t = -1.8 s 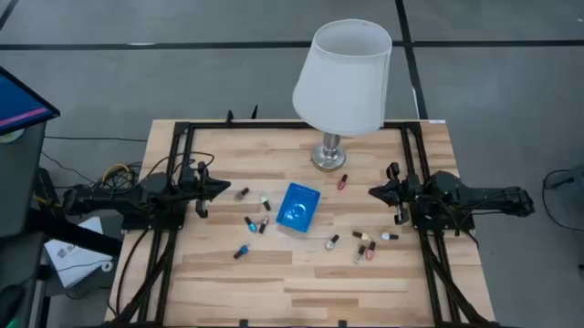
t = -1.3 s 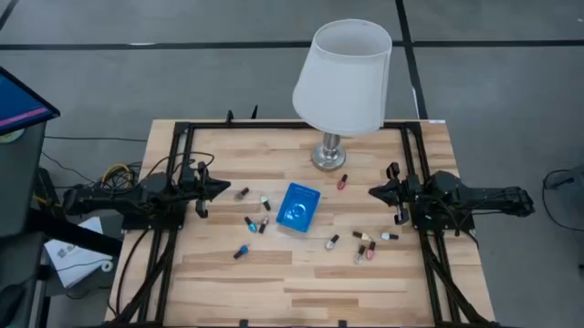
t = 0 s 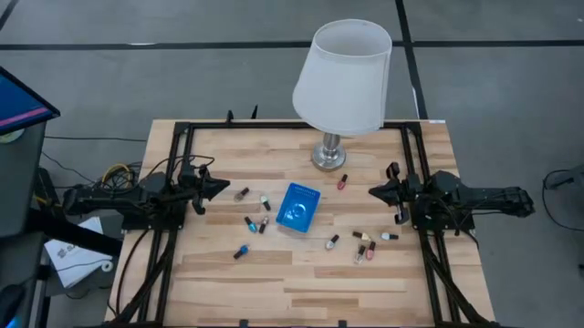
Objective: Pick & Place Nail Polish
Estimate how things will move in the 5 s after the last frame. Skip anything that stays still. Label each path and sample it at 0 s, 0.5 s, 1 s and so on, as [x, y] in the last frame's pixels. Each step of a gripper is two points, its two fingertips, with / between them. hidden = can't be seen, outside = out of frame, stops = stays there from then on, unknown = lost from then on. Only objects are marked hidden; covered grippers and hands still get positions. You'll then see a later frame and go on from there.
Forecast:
robot's right gripper: [370, 192]/[370, 192] [377, 184]/[377, 184] [369, 162]/[369, 161] [371, 183]/[374, 172] [374, 192]/[374, 181] [375, 194]/[374, 182] [374, 197]/[373, 186] [375, 194]/[374, 192] [362, 185]/[362, 183] [314, 182]/[314, 179] [291, 196]/[291, 193]

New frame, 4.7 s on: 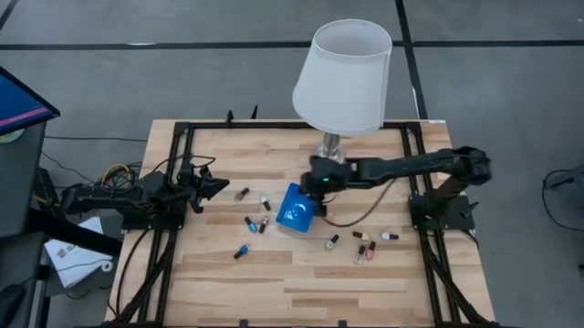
robot's right gripper: [298, 190]/[298, 187] [292, 199]/[292, 196] [292, 202]/[293, 197] [313, 186]/[315, 173] [342, 187]/[351, 180] [338, 179]/[352, 177] [337, 180]/[351, 179] [344, 181]/[348, 180] [334, 181]/[337, 180] [308, 173]/[310, 171] [289, 199]/[290, 197]

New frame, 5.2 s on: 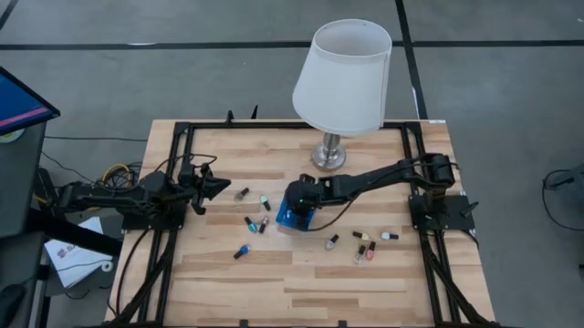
robot's right gripper: [290, 206]/[290, 204] [290, 209]/[291, 202] [330, 211]/[334, 198] [354, 237]/[358, 224] [355, 238]/[358, 225] [357, 233]/[358, 229] [355, 228]/[356, 227] [358, 234]/[370, 226] [362, 240]/[372, 235] [366, 238]/[368, 236] [336, 216]/[338, 215]

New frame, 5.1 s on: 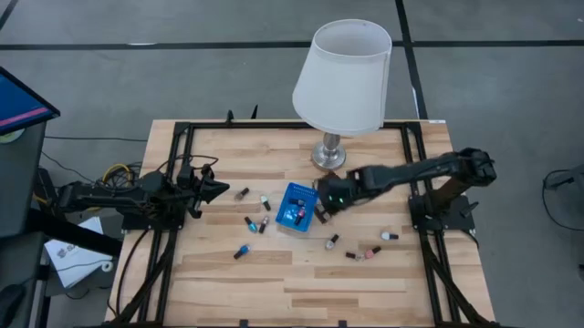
robot's right gripper: [326, 207]/[328, 206] [293, 199]/[295, 198] [289, 205]/[290, 203] [290, 206]/[291, 204] [292, 206]/[294, 203] [291, 207]/[295, 199] [334, 203]/[339, 193] [379, 225]/[383, 214] [390, 237]/[394, 225] [393, 240]/[396, 230] [393, 235]/[393, 235]

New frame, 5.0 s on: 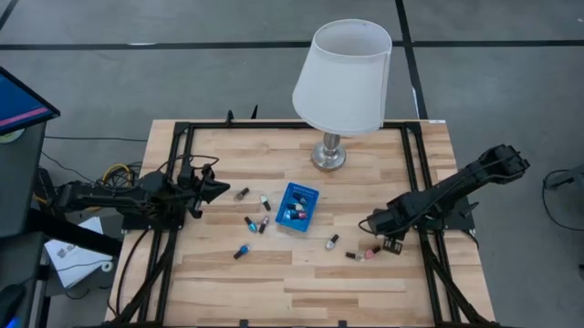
robot's right gripper: [393, 235]/[393, 235] [396, 233]/[397, 230] [385, 239]/[391, 228] [374, 235]/[387, 229] [374, 233]/[386, 230] [380, 231]/[383, 231] [360, 215]/[362, 214] [312, 186]/[313, 184] [289, 211]/[291, 209] [291, 216]/[292, 213] [290, 218]/[293, 212]

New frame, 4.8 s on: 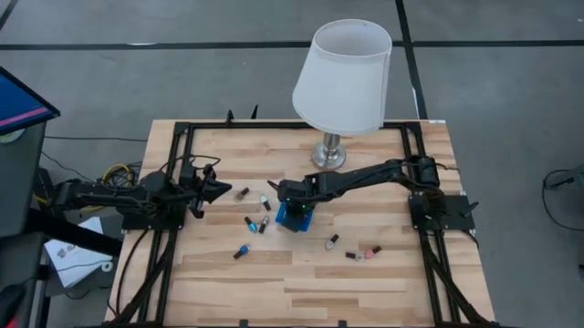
silvery lilac nail polish bottle: [332, 242] [332, 242] [332, 242] hidden hidden hidden hidden hidden [306, 197] [300, 193] [299, 193]
robot's left gripper: [231, 186]/[231, 186] [218, 171]/[218, 172] [166, 141]/[166, 141] [115, 130]/[114, 130] [118, 127]/[117, 127] [117, 127]/[117, 127] [117, 127]/[117, 127] [117, 127]/[117, 127] [116, 127]/[116, 127] [109, 124]/[108, 125] [109, 124]/[108, 125]
robot's right gripper: [290, 215]/[292, 211] [288, 211]/[293, 203] [319, 216]/[326, 207] [335, 242]/[335, 231] [339, 244]/[335, 233] [339, 243]/[335, 233] [337, 242]/[335, 237] [337, 242]/[337, 239] [313, 204]/[313, 202] [310, 197]/[310, 194] [307, 196]/[307, 192]

